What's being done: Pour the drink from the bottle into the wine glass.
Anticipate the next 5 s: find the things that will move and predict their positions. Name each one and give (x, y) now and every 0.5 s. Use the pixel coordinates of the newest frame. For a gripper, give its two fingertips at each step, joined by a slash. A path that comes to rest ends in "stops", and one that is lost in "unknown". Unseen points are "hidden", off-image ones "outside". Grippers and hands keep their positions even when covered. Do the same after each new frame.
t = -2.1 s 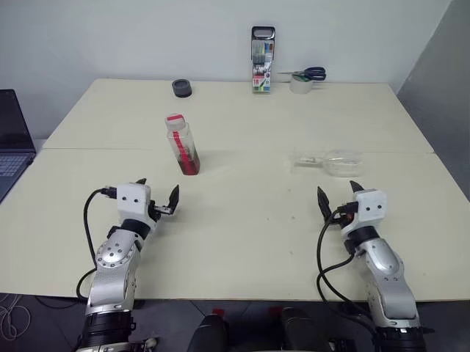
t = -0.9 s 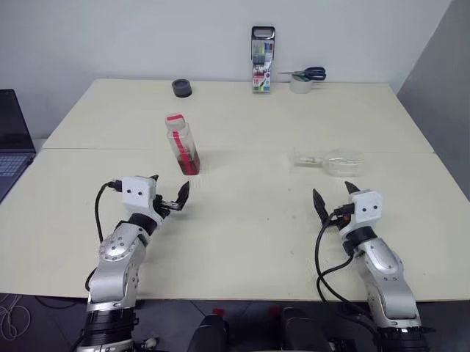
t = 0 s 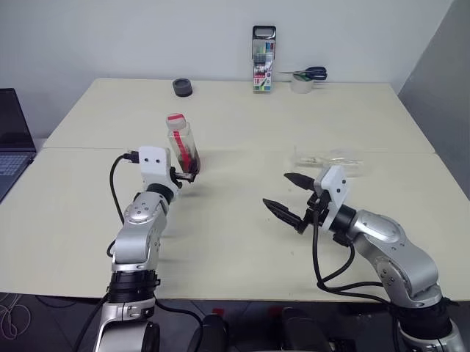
clear bottle with red drink: (183, 146) (183, 146) (183, 146) (183, 146) (184, 146) (200, 154) (254, 178) (262, 184) (262, 186) (265, 189) (265, 181)
bottle cap with red stripe: (175, 121) (175, 121) (175, 121) (175, 121) (176, 121) (195, 129) (254, 153) (265, 160) (266, 162) (270, 166) (269, 156)
left gripper: (163, 152)/(197, 157) (170, 142)/(203, 147) (170, 133)/(203, 138) (172, 126)/(204, 130) (174, 127)/(200, 130) (192, 134)/(211, 139) (263, 158)/(273, 173) (278, 170)/(283, 186) (279, 172)/(283, 188) (282, 174)/(286, 190) (280, 165)/(284, 181)
right gripper: (262, 199)/(283, 175) (258, 194)/(278, 166) (255, 192)/(274, 164) (253, 193)/(271, 164) (253, 192)/(272, 163) (255, 188)/(274, 160) (262, 179)/(285, 153) (252, 163)/(278, 143) (252, 166)/(266, 151) (260, 176)/(268, 155) (259, 164)/(284, 144)

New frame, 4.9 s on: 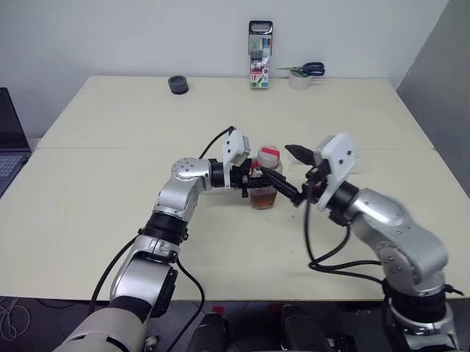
right gripper: (260, 167)/(284, 146) (255, 152)/(283, 139) (254, 155)/(270, 144) (257, 175)/(268, 150) (256, 164)/(281, 140) (254, 148)/(285, 135) (253, 145)/(273, 136) (253, 156)/(265, 138) (249, 156)/(271, 131) (250, 155)/(276, 129) (259, 156)/(286, 133)

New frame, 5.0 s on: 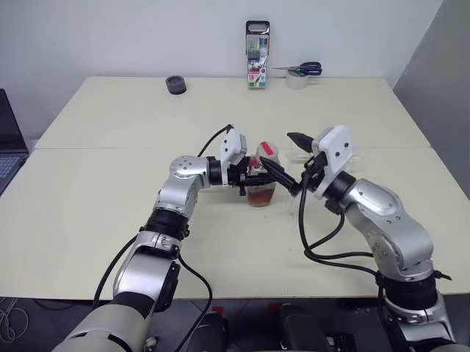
clear bottle with red drink: (262, 177) (260, 177) (261, 180) (261, 180) (261, 180) (260, 180) (260, 180) (260, 182) (257, 181) (248, 179) (239, 168)
bottle cap with red stripe: (267, 152) (264, 150) (264, 153) (265, 153) (265, 153) (264, 155) (264, 155) (265, 158) (286, 162) (339, 174) (339, 214)
left gripper: (278, 163)/(281, 178) (274, 163)/(278, 178) (274, 164)/(278, 180) (274, 164)/(278, 180) (275, 164)/(278, 180) (274, 167)/(278, 183) (274, 167)/(278, 183) (275, 169)/(280, 185) (272, 168)/(277, 182) (261, 163)/(268, 177) (250, 150)/(259, 164)
right gripper: (259, 156)/(286, 133) (253, 162)/(278, 136) (248, 153)/(274, 131) (253, 156)/(279, 134) (255, 160)/(281, 138) (249, 166)/(273, 143) (248, 166)/(269, 140) (248, 164)/(266, 143) (272, 162)/(286, 150) (326, 170)/(344, 164) (324, 210)/(346, 203)

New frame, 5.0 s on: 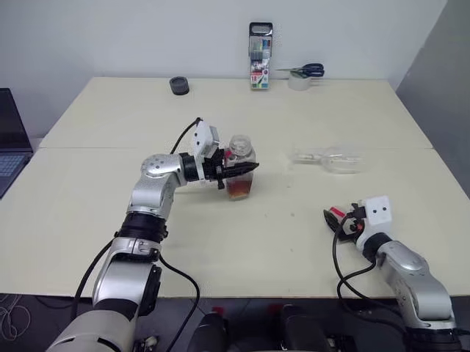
clear bottle with red drink: (239, 168) (182, 140) (147, 149) (139, 152) (137, 153) (138, 153) (137, 154) (132, 155) (126, 158) stops
clear wine glass: (326, 159) (326, 159) (326, 159) (326, 159) (326, 159) (326, 159) (326, 159) (324, 158) (319, 157) (319, 156) (295, 151)
left gripper: (250, 150)/(259, 164) (176, 121)/(197, 128) (136, 128)/(158, 132) (126, 136)/(154, 139) (124, 148)/(159, 151) (128, 169)/(163, 174) (162, 189)/(189, 199) (224, 180)/(236, 209) (228, 188)/(236, 219) (232, 183)/(239, 215) (229, 193)/(238, 224)
right gripper: (324, 210)/(346, 203) (286, 189)/(308, 167) (232, 185)/(252, 158) (219, 186)/(238, 157) (216, 190)/(235, 160) (222, 199)/(239, 169) (264, 193)/(285, 179) (309, 165)/(323, 179) (297, 147)/(308, 164) (292, 144)/(303, 157) (280, 157)/(288, 162)

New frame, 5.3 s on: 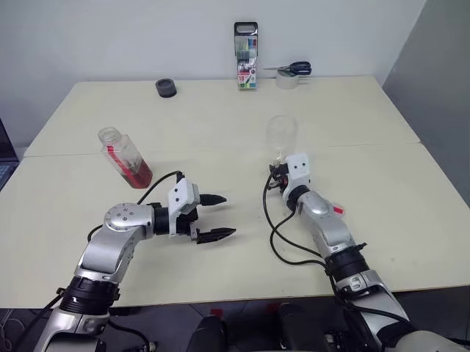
clear bottle with red drink: (126, 158) (128, 157) (130, 156) (128, 157) (126, 158) (132, 156) (137, 154) stops
clear wine glass: (281, 148) (248, 155) (219, 160) (218, 159) (217, 159) (221, 159) (225, 159) stops
left gripper: (227, 199)/(236, 230) (197, 189)/(215, 213) (170, 178)/(195, 197) (173, 162)/(200, 183) (175, 150)/(203, 172) (154, 164)/(184, 179) (133, 178)/(165, 186) (127, 175)/(160, 182) (127, 177)/(160, 182) (126, 170)/(159, 176) (123, 161)/(155, 168)
right gripper: (272, 166)/(279, 164) (243, 172)/(250, 169) (216, 176)/(222, 172) (212, 180)/(227, 169) (212, 183)/(233, 165) (222, 201)/(239, 175) (232, 218)/(245, 185) (232, 220)/(246, 186) (229, 223)/(242, 188) (225, 223)/(237, 187) (218, 219)/(231, 182)

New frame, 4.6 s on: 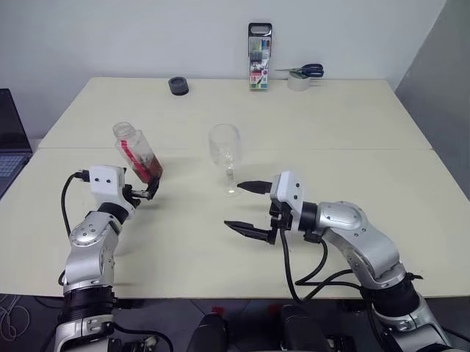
clear bottle with red drink: (138, 153) (138, 153) (138, 153) (138, 153) (138, 153) (138, 153) (138, 153) (139, 153) (141, 151) (149, 145) (160, 141)
left gripper: (126, 168)/(159, 175) (122, 159)/(154, 166) (124, 157)/(156, 164) (126, 155)/(158, 162) (128, 154)/(160, 161) (129, 154)/(161, 161) (130, 153)/(160, 160) (131, 152)/(155, 158) (134, 149)/(154, 155) (142, 144)/(162, 151) (153, 140)/(172, 148)
right gripper: (224, 221)/(236, 186) (217, 219)/(230, 181) (216, 218)/(229, 181) (215, 218)/(228, 181) (215, 217)/(228, 181) (215, 217)/(228, 182) (215, 217)/(228, 182) (215, 217)/(228, 182) (215, 216)/(229, 182) (224, 212)/(238, 178) (233, 204)/(249, 171)

